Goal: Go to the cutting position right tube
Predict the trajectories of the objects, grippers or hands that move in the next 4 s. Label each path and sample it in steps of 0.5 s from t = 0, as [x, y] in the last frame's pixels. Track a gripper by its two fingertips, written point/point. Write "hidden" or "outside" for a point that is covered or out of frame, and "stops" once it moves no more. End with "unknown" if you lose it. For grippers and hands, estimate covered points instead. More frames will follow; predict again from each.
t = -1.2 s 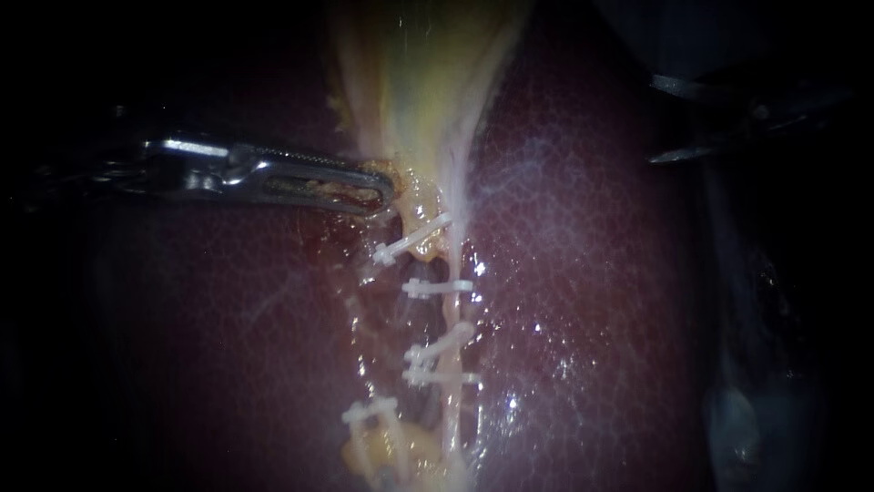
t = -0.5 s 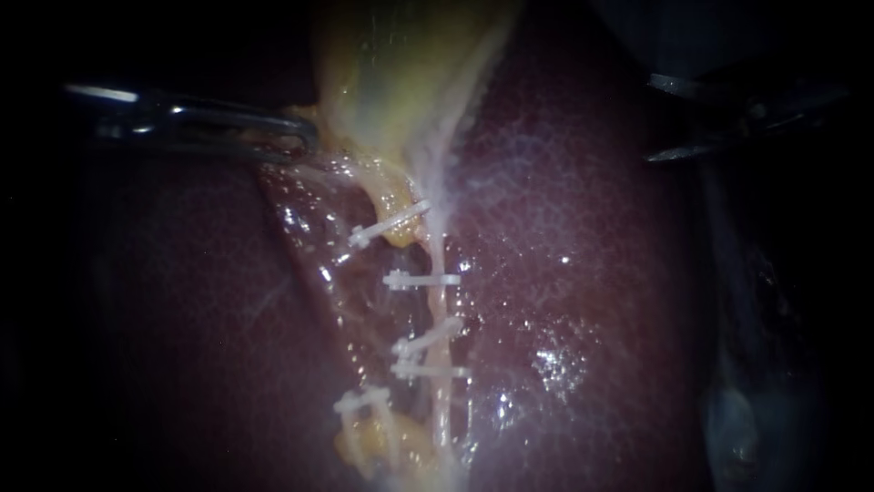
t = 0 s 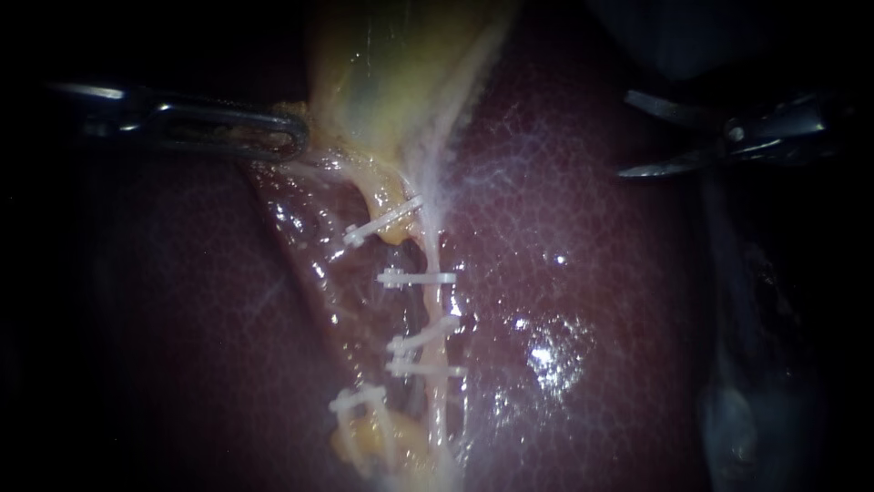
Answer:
right gripper: [625, 96]/[617, 174] [553, 182]/[535, 251] [501, 248]/[483, 301] [462, 287]/[448, 324] [432, 298]/[421, 322] [406, 299]/[395, 314] [353, 312]/[366, 341] [333, 299]/[365, 338] [333, 282]/[369, 324]

